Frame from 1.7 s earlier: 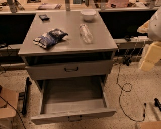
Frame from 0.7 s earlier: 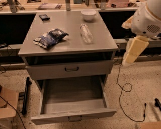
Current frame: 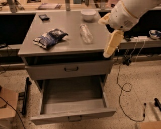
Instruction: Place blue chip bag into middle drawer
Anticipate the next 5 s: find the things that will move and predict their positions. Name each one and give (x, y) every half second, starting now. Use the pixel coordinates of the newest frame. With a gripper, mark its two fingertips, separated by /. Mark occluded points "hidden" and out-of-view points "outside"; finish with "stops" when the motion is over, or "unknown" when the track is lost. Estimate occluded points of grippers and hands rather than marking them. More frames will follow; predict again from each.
robot gripper: (98, 22)/(106, 56) (93, 21)/(102, 54) (87, 19)/(97, 51) (78, 20)/(88, 50) (70, 22)/(81, 50) (69, 24)/(78, 51) (67, 26)/(75, 52) (65, 27)/(70, 51) (65, 25)/(67, 49) (64, 25)/(65, 49) (61, 28)/(61, 47)

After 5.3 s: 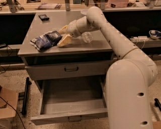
blue chip bag: (46, 41) (45, 39) (43, 38) (50, 44) (59, 53) (64, 65) (65, 69) (67, 81) (70, 92) (72, 99) (71, 99)
robot gripper: (58, 32)/(58, 45) (57, 33)/(57, 37) (54, 29)/(54, 34) (54, 30)/(55, 34) (58, 36)/(61, 40) (64, 48)/(67, 52) (63, 52)/(66, 56) (65, 65)/(68, 68) (69, 77)/(71, 80) (72, 85)/(74, 88) (71, 86)/(73, 89)

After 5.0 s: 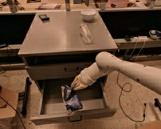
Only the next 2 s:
blue chip bag: (71, 99) (70, 97) (69, 96) (68, 99) (68, 103)
robot gripper: (71, 86)/(73, 89) (69, 86)/(71, 88) (69, 86)/(71, 88) (68, 89)/(70, 91) (68, 93)/(69, 95)

